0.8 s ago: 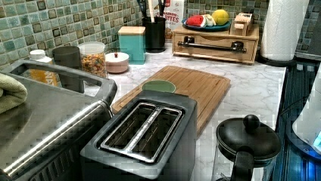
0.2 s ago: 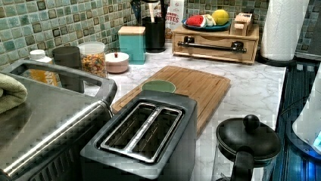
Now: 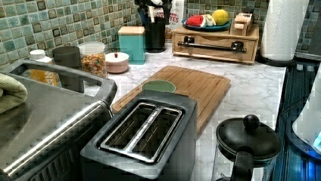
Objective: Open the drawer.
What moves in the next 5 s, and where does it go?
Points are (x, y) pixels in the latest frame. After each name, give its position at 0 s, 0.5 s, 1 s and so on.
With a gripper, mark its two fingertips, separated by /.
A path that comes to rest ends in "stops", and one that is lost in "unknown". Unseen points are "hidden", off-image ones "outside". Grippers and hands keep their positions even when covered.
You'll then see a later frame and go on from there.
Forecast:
black robot gripper: (144, 26)/(166, 22) (156, 34)/(170, 27) (168, 38)/(178, 30) (181, 36)/(189, 28) (195, 34)/(201, 26) (197, 41)/(203, 32) (199, 52)/(204, 42) (200, 55)/(205, 45) (201, 58)/(207, 49) (200, 62)/(205, 53) (199, 66)/(204, 58)

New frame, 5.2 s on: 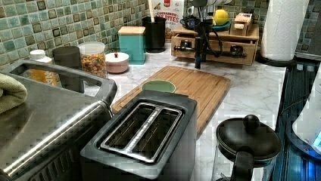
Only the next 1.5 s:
wooden drawer with black handle: (215, 46) (210, 52) (208, 55) (208, 55)
black robot gripper: (198, 69)/(203, 61) (189, 78)/(199, 70) (188, 84)/(196, 75) (188, 83)/(196, 74)

